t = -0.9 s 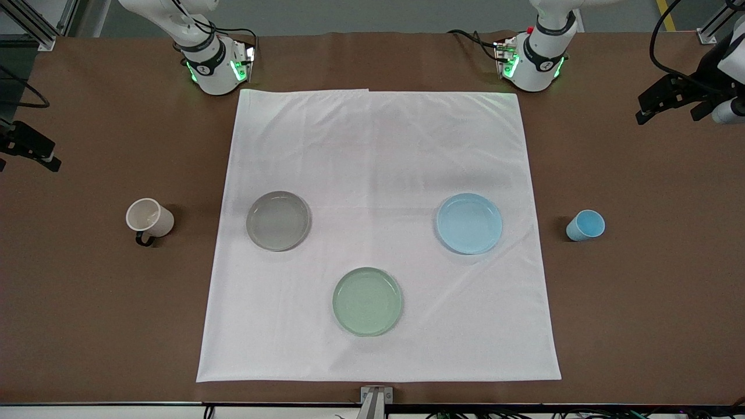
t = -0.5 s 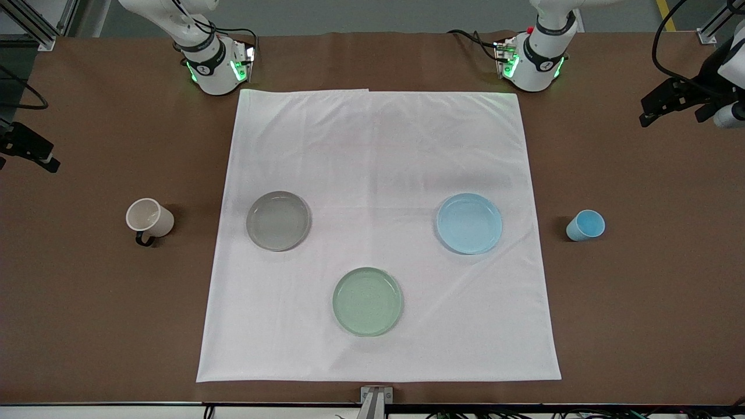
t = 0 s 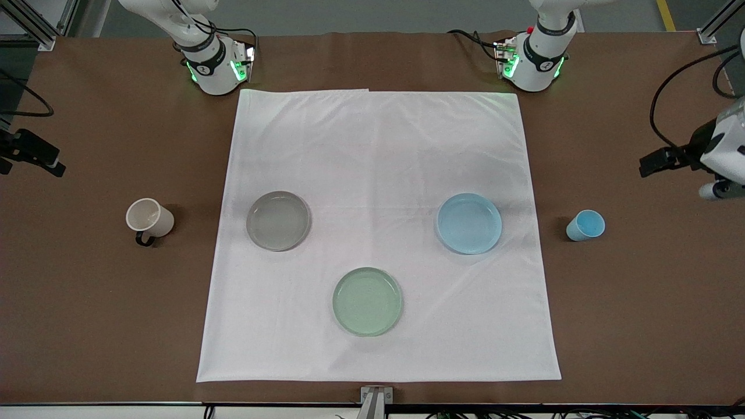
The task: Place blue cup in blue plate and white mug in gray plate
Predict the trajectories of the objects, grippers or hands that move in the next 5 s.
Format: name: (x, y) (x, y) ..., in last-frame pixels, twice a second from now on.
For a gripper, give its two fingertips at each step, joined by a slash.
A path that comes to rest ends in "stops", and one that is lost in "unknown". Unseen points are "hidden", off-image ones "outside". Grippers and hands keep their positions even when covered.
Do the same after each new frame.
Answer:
blue cup: (585, 226) (585, 226) (585, 226) (564, 223) (525, 218) (485, 212) (480, 213) stops
white mug with black handle: (150, 220) (150, 220) (150, 220) (150, 220) (150, 220) (150, 220) (185, 215) (223, 210) (261, 204) (270, 208) (275, 214)
robot's left gripper: (644, 172)/(690, 166) (616, 212)/(650, 206) (593, 222)/(615, 219) (592, 228)/(595, 227) (546, 221)/(547, 221) (493, 210)/(495, 210) (478, 220)/(494, 214) (509, 223)/(544, 210) (591, 208)/(634, 197) (652, 146)/(709, 143) (655, 129)/(708, 127)
robot's right gripper: (11, 170)/(61, 172) (58, 199)/(102, 200) (81, 243)/(116, 245) (114, 245)/(145, 247) (126, 242)/(152, 243) (138, 241)/(151, 242) (143, 242)/(149, 242) (172, 241)/(179, 241) (254, 229)/(261, 229) (266, 238)/(272, 238) (267, 239)/(274, 239)

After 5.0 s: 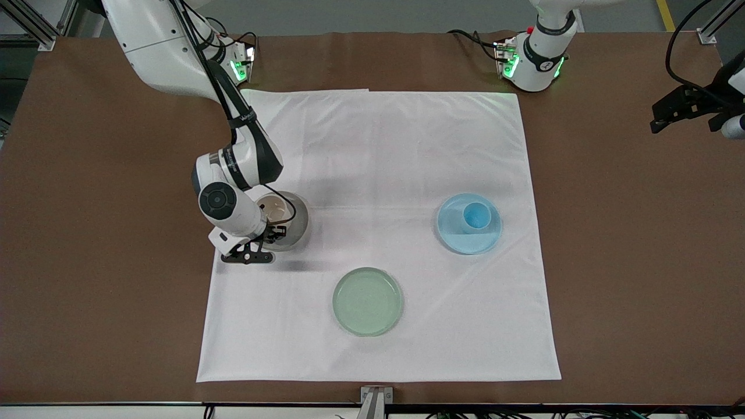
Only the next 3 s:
robot's left gripper: (655, 129)/(708, 127) (640, 134)/(693, 134) (637, 139)/(688, 138) (637, 140)/(688, 139) (638, 141)/(689, 140) (635, 141)/(686, 139) (632, 141)/(682, 137)
robot's right gripper: (267, 239)/(274, 239) (252, 233)/(277, 234) (156, 164)/(196, 166) (90, 149)/(130, 148) (59, 154)/(102, 153) (18, 163)/(67, 163) (7, 163)/(59, 163)

